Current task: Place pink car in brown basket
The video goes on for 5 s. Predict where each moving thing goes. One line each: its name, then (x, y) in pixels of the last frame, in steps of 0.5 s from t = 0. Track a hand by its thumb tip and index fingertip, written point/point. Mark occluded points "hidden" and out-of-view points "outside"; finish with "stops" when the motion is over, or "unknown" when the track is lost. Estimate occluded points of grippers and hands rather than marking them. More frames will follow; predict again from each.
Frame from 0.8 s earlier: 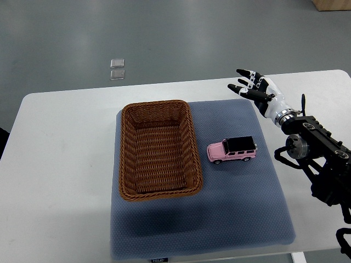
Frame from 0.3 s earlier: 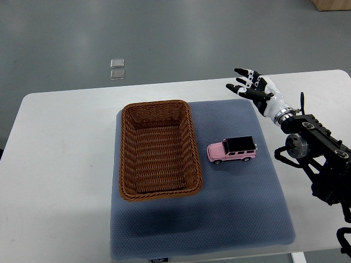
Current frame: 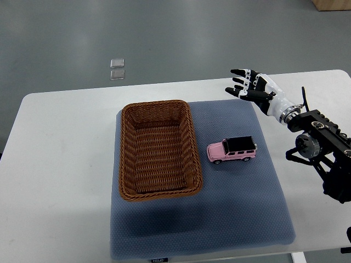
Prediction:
pink toy car: (232, 150) (232, 150) (232, 150) (232, 150) (232, 150) (235, 152) (240, 136) (223, 121) (175, 125) (158, 131) (159, 140)
black and white robot hand: (225, 89)/(231, 71) (227, 109)/(223, 82) (239, 141)/(217, 119) (235, 154)/(216, 133) (236, 161)/(219, 141) (236, 160)/(222, 145) (239, 142)/(227, 129) (224, 127)/(211, 115) (177, 131)/(162, 120) (161, 136)/(146, 125) (170, 121)/(153, 103)

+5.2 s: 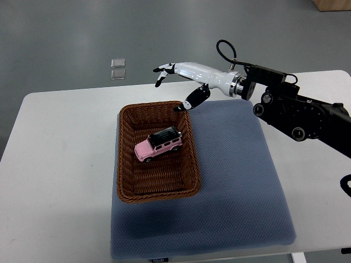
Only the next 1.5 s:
black and white robot hand: (174, 110)/(156, 86) (227, 74)/(228, 47) (251, 61)/(261, 41) (247, 56)/(258, 40)

